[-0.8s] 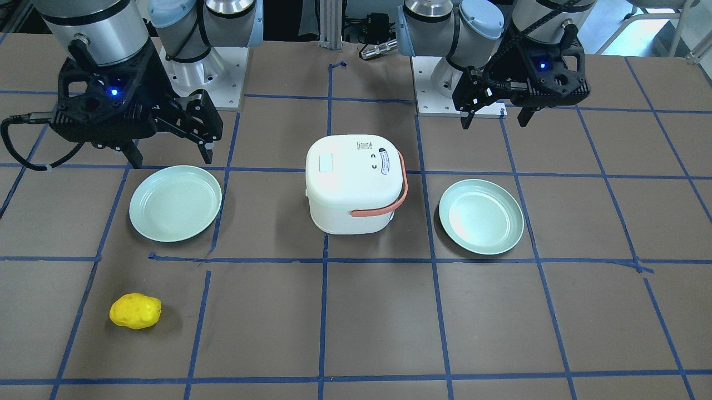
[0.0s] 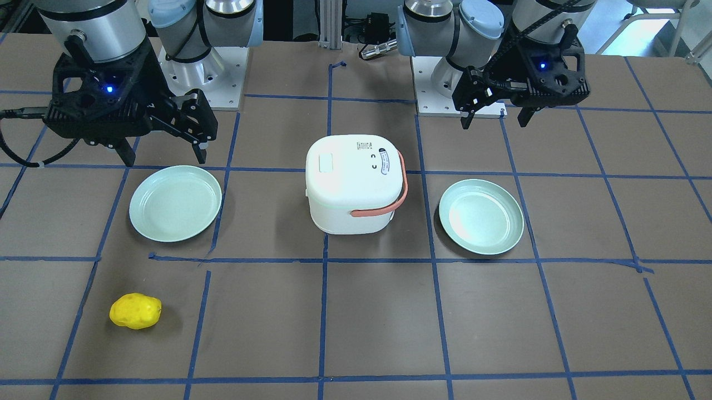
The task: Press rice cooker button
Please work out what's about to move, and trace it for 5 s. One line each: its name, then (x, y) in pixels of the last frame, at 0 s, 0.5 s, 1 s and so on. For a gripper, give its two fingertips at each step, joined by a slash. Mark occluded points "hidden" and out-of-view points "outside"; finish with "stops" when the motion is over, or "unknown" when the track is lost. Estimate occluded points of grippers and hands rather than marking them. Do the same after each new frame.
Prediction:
robot's right gripper: (200, 160)/(134, 162) (202, 160)/(137, 161) (202, 160)/(137, 161) (219, 157)/(155, 158) (277, 154)/(225, 151) (309, 153)/(290, 152) (323, 153)/(319, 152) (324, 152)/(324, 152) (322, 157)/(322, 157) (321, 161)/(321, 161) (321, 165)/(321, 165)

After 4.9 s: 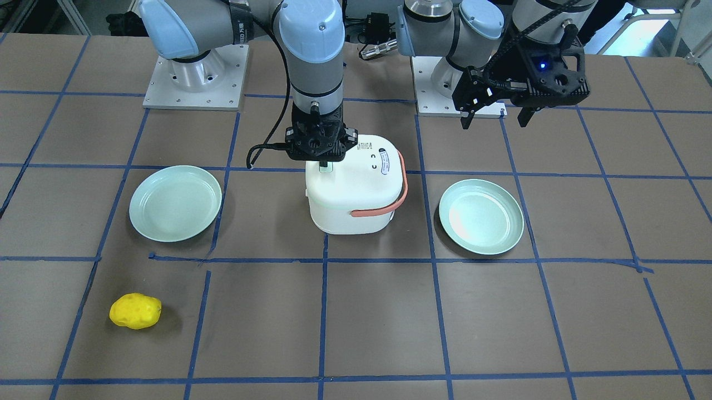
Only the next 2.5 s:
white rice cooker lid: (353, 172) (353, 170) (354, 168) (368, 159) (388, 147) (403, 138)
robot's right gripper: (321, 164)/(321, 164) (321, 165)/(321, 165) (321, 166)/(320, 166) (310, 166)/(273, 163) (260, 160)/(203, 157) (206, 165)/(142, 164)

